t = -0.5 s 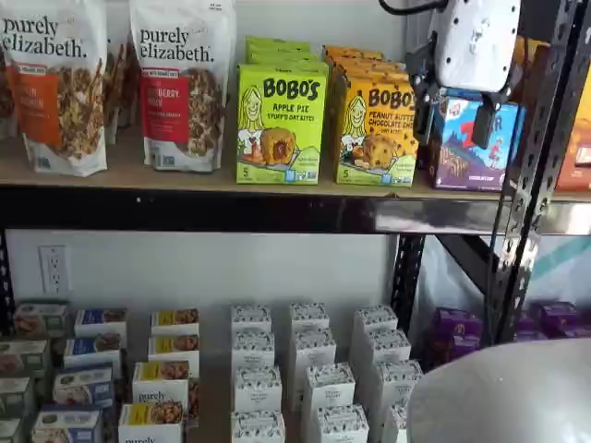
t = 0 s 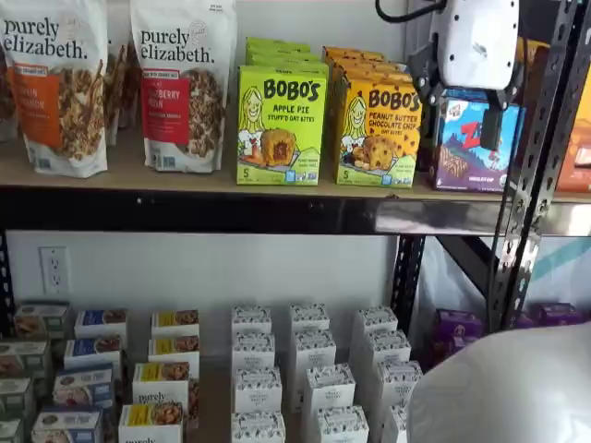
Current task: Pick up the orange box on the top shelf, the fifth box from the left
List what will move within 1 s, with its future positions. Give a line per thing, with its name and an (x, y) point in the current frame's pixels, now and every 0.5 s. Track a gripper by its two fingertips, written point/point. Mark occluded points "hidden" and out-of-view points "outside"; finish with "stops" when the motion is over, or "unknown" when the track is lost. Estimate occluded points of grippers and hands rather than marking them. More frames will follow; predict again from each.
robot gripper: (428, 145)/(489, 149) (422, 141)/(481, 144) (403, 125)/(458, 124)

